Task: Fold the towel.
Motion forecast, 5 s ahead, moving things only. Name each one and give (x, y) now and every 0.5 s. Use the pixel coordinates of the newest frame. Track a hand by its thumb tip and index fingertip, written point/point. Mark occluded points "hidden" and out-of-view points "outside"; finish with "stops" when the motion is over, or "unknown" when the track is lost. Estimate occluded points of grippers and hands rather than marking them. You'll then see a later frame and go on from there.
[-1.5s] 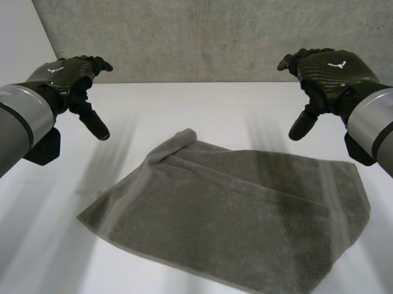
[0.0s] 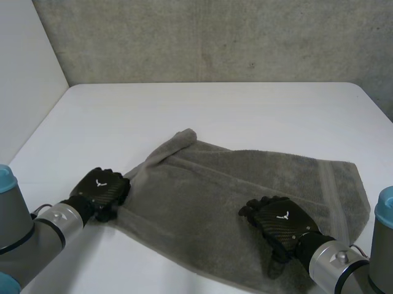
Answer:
grey towel: (236, 210) (239, 207) (241, 199) (240, 192) (234, 162) (243, 48) (231, 89) (220, 129) (209, 142) (199, 135) (189, 129)
left hand: (114, 216)/(128, 186) (115, 191)/(126, 172) (119, 169)/(123, 161) (120, 180)/(125, 171) (125, 215)/(133, 205) outside outside (116, 119)/(119, 109) (114, 111)/(117, 101) (110, 97)/(113, 88) (106, 83)/(109, 75)
right hand: (273, 275)/(240, 213) (276, 278)/(243, 225) (273, 280)/(248, 240) (285, 248)/(267, 223) (322, 224)/(308, 207) outside outside (300, 202)/(287, 153) (299, 193)/(291, 147) (299, 179)/(297, 137) (298, 165)/(303, 128)

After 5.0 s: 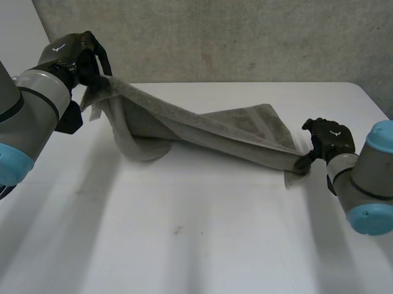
grey towel: (189, 129) (203, 145) (218, 168) (221, 85) (210, 58) (203, 147) (220, 186) (225, 183) (223, 175) stops
left hand: (106, 83)/(109, 75) (105, 138)/(110, 130) (106, 185)/(111, 178) outside (87, 58)/(94, 51) (98, 177)/(103, 169) (89, 212)/(96, 203) (114, 177)/(121, 166) (121, 157)/(132, 133) (113, 161)/(126, 109) (113, 167)/(121, 114)
right hand: (298, 165)/(303, 128) (322, 142)/(319, 125) (340, 172)/(328, 164) outside (352, 58)/(345, 51) (316, 167)/(309, 159) (363, 206)/(350, 198) (333, 167)/(321, 155) (321, 157)/(304, 128) (325, 173)/(308, 123) (339, 186)/(327, 162)

